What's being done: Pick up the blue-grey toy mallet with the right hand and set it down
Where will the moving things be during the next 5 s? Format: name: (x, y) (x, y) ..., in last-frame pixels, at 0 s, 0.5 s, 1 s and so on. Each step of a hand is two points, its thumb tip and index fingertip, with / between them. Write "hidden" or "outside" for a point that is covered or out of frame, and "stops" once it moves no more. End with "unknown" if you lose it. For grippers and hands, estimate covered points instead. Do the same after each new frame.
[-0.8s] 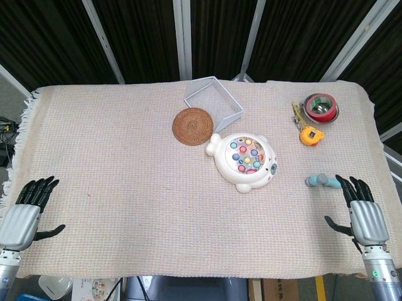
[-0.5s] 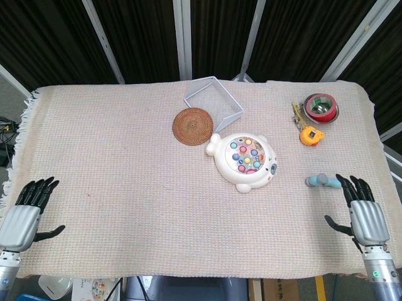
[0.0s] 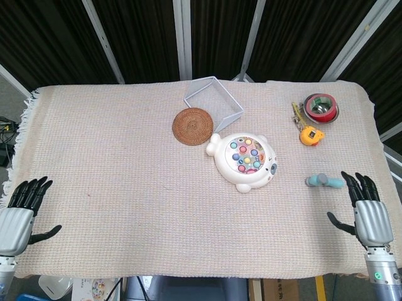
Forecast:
blue-grey toy mallet: (323, 181) (323, 181) (323, 181) (323, 181) (323, 181) (323, 180) (322, 181) (322, 182) (320, 181) (310, 178) (288, 167)
left robot hand: (61, 226)/(52, 181) (63, 227)/(55, 181) (64, 227)/(57, 181) (64, 227)/(58, 181) (65, 227)/(58, 181) (65, 227)/(58, 181) (64, 228)/(58, 182) (63, 228)/(57, 182) (63, 228)/(57, 182) (65, 227)/(59, 182) (68, 225)/(64, 180)
right robot hand: (327, 213)/(342, 171) (329, 203)/(339, 163) (326, 192)/(330, 161) (318, 188)/(319, 166) (317, 187)/(317, 172) (319, 184)/(319, 172) (320, 184)/(321, 172) (320, 184)/(321, 173) (318, 182)/(320, 171) (308, 180)/(309, 167) (287, 170)/(286, 157)

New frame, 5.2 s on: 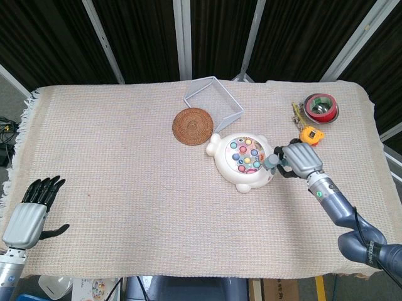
blue-grey toy mallet: (279, 162) (269, 161) (267, 159) (267, 160) (278, 161) (298, 172) (304, 179) (305, 184) (306, 184) (307, 182) (308, 181)
right robot hand: (278, 166)/(276, 152) (269, 164)/(265, 151) (267, 163)/(263, 150) (266, 165)/(263, 151) (278, 166)/(275, 152) (296, 177)/(294, 163) (302, 184)/(300, 170) (303, 192)/(300, 175) (303, 190)/(300, 170) (303, 186)/(300, 166) (309, 185)/(308, 160)

